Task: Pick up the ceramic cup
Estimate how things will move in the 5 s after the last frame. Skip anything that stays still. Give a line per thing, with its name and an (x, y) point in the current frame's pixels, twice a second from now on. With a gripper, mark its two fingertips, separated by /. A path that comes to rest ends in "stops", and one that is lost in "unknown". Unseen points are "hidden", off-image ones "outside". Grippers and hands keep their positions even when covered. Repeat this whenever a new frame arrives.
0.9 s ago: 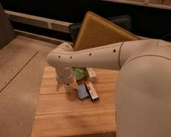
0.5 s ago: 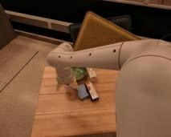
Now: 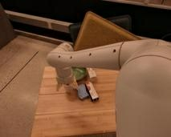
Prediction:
robot's right gripper: (59, 90)/(76, 88) (59, 90)/(76, 88) (59, 90)/(76, 88) (59, 88)/(75, 85) (71, 78)/(87, 73) (76, 76)/(92, 70) (77, 74)/(92, 69) (73, 74)/(86, 70) (73, 77)/(84, 72) (73, 77)/(84, 72) (69, 78)/(80, 72)

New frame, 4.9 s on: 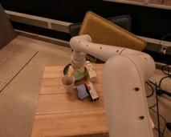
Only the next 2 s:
pale pink ceramic cup: (69, 83) (69, 83) (69, 83) (65, 80) (60, 77)
robot's right gripper: (69, 78)/(80, 72) (67, 79)/(77, 74) (65, 82)/(73, 78) (68, 79)/(69, 79) (62, 74)/(63, 74)

